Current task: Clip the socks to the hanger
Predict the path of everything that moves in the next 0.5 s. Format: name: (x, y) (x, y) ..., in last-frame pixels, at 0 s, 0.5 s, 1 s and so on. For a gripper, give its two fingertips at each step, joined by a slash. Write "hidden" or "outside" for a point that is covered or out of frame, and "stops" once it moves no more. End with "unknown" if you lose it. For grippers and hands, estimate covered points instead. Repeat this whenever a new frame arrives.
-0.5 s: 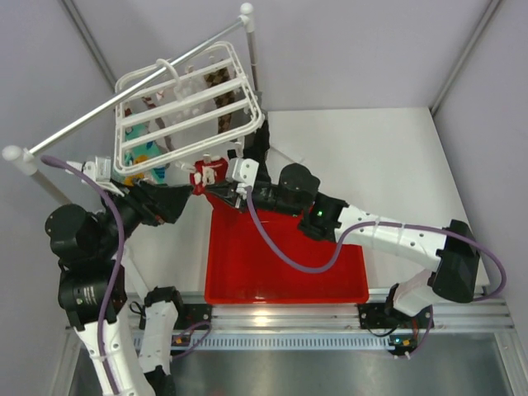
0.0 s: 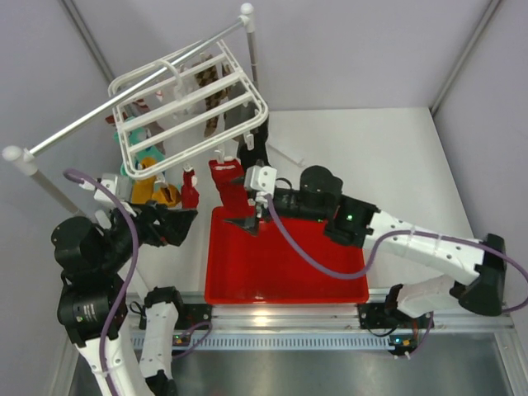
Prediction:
red sock with white pattern: (190, 191) (206, 197)
robot's left gripper: (166, 205)/(194, 209) (150, 201)/(184, 213)
robot's right gripper: (223, 217)/(231, 181) (304, 189)/(328, 159)

